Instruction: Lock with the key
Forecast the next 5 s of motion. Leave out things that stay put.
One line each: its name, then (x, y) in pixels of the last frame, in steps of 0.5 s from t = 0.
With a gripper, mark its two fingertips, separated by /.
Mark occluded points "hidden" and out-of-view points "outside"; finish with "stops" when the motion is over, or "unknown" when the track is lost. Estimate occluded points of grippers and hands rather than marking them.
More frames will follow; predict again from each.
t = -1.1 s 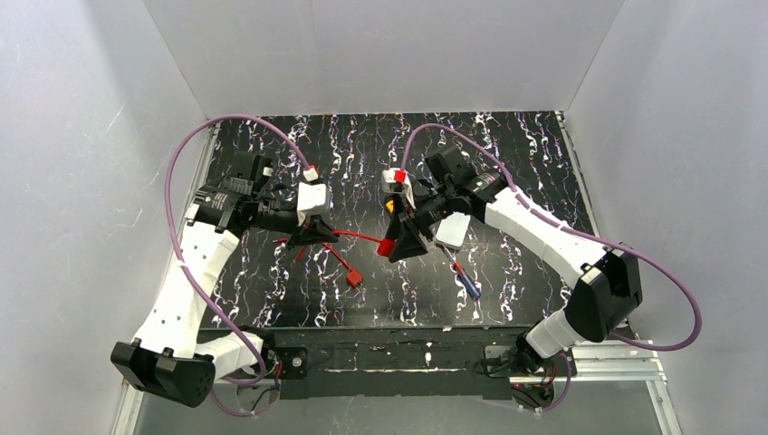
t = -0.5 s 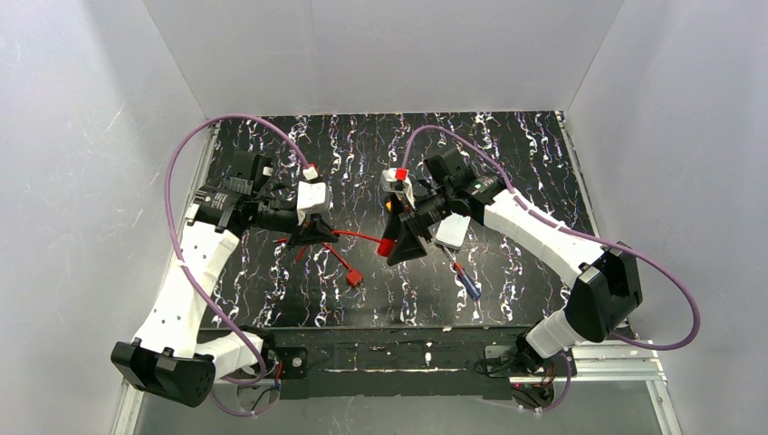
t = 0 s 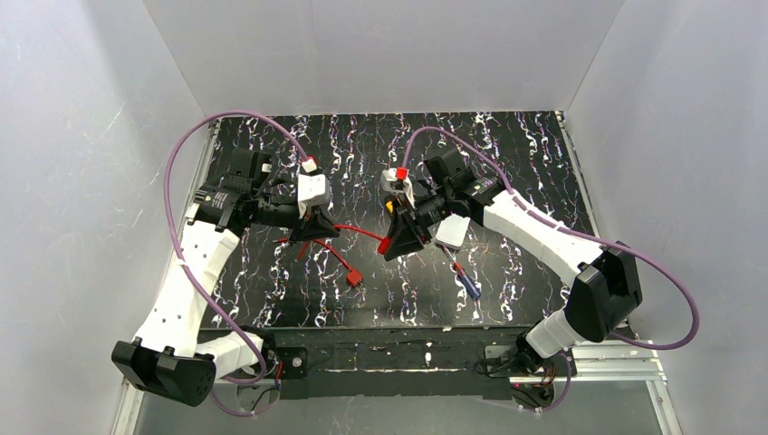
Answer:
red cable lock: (356, 234) (361, 224) (362, 222) (364, 222) (366, 201) (367, 184) (370, 185) (368, 189) (370, 191) stops
left gripper: (338, 234)/(289, 243) (329, 236)/(291, 245) (320, 235)/(290, 244) (318, 228)/(290, 236) (338, 220)/(327, 224) (354, 192)/(350, 196) (358, 184)/(355, 189) (360, 190)/(358, 194) (361, 196)/(359, 200) stops
right gripper: (385, 258)/(386, 239) (393, 248)/(395, 229) (397, 248)/(398, 230) (398, 249)/(399, 231) (387, 229)/(390, 214) (374, 220)/(379, 206) (371, 225)/(376, 209) (371, 226)/(376, 210) stops

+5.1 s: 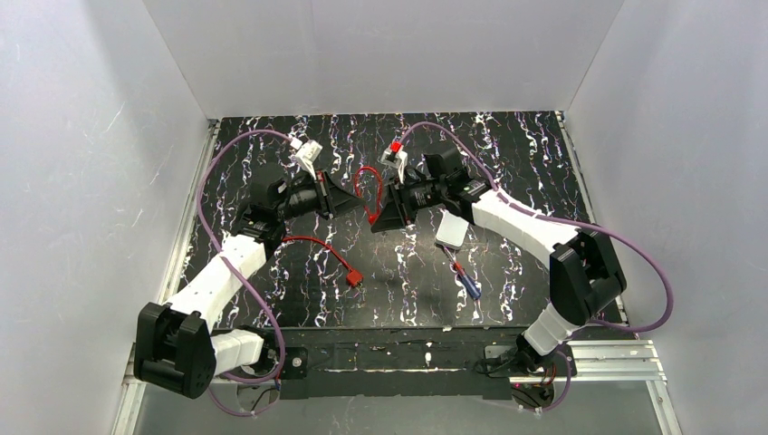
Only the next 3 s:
red cable lock: (371, 195) (371, 185) (372, 177) (366, 187) (360, 192) stops
right gripper: (371, 231)/(374, 215) (371, 221)/(376, 207) (371, 213)/(378, 201) (367, 225)/(374, 211) (360, 232)/(367, 216) stops

